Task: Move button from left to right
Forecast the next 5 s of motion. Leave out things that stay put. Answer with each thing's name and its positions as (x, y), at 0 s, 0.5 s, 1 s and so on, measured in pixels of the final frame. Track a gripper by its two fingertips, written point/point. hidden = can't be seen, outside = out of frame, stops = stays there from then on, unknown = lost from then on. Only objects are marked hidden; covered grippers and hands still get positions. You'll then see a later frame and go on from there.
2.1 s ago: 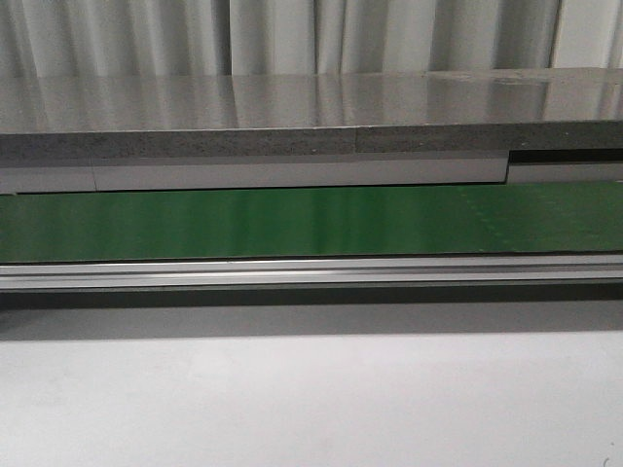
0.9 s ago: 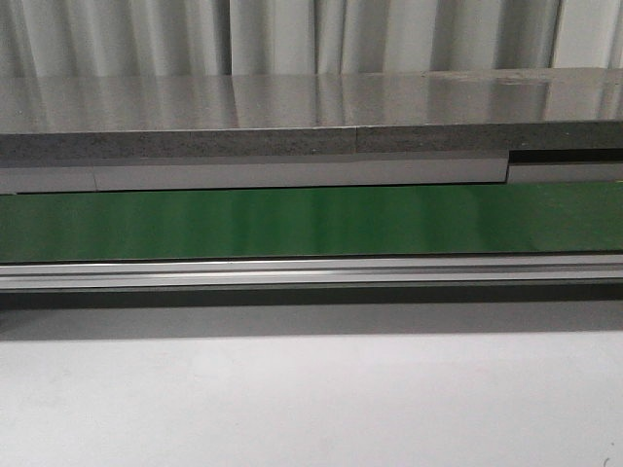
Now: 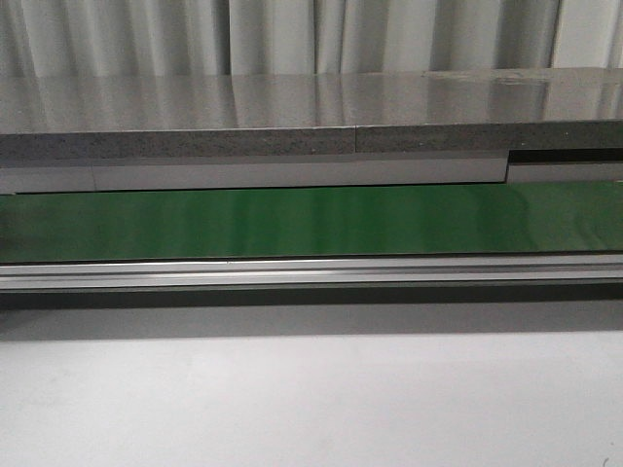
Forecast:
black push button with yellow cap: hidden hidden (16, 203) (39, 210) (79, 210) (123, 209) (165, 209) (207, 208) (248, 207) (289, 207) (332, 205)

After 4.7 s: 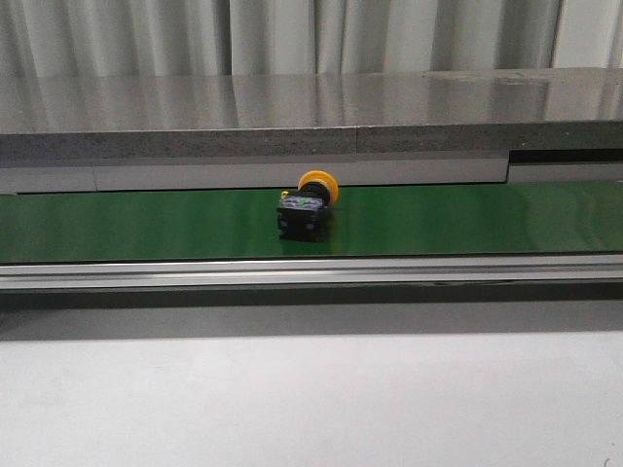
black push button with yellow cap: (307, 206) (348, 205) (390, 204) (433, 203) (466, 202) hidden hidden hidden hidden hidden hidden
robot's right gripper: outside outside (590, 87)/outside (445, 140)/(512, 152) (437, 194)/(499, 198) (459, 211)/(499, 212) (544, 108)/(584, 105) outside outside outside outside

